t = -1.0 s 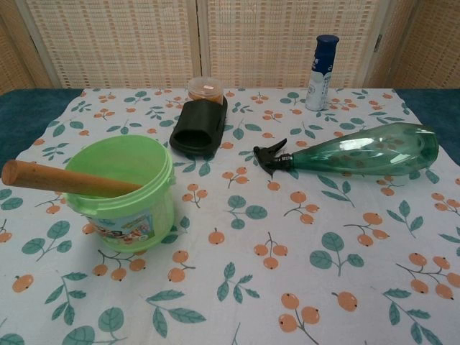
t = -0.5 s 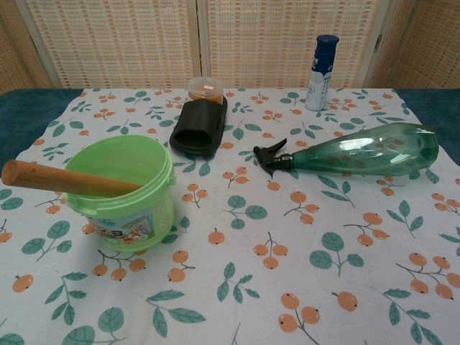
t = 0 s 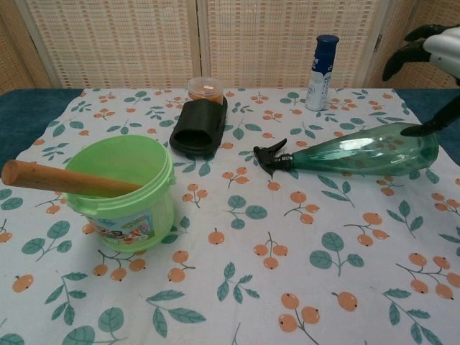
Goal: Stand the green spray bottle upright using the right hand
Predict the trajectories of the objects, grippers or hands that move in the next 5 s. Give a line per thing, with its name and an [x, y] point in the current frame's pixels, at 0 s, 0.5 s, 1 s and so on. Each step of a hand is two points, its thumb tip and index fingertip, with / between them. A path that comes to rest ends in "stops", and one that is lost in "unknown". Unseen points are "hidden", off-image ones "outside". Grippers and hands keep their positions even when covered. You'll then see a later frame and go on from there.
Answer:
green spray bottle: [356, 152] [356, 152] [356, 152] [356, 152] [356, 152] [357, 153] [355, 150] [344, 142] [340, 132] [339, 121] [345, 112]
right robot hand: [402, 132]/[385, 78] [321, 163]/[292, 116] [318, 165]/[300, 124] [313, 171]/[305, 137] [308, 177]/[302, 147] [300, 175]/[299, 149] [294, 167]/[297, 143] [287, 149]/[292, 124] [295, 130]/[303, 103] [299, 105]/[314, 80] [319, 84]/[339, 64]

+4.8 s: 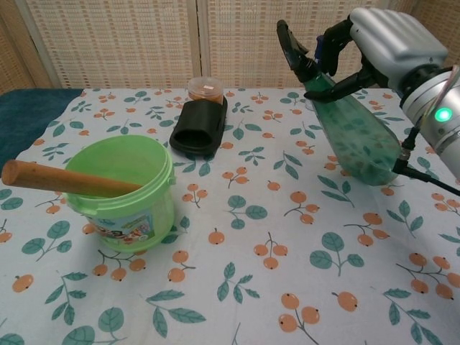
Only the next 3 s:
green spray bottle: [344, 117] [346, 105] [365, 110] [362, 113] [352, 111] stops
right robot hand: [305, 96]/[323, 73] [339, 68]/[362, 52] [367, 63]/[387, 47] [367, 63]/[385, 49] [359, 65]/[378, 50] [360, 77]/[380, 60] [364, 86]/[382, 58]

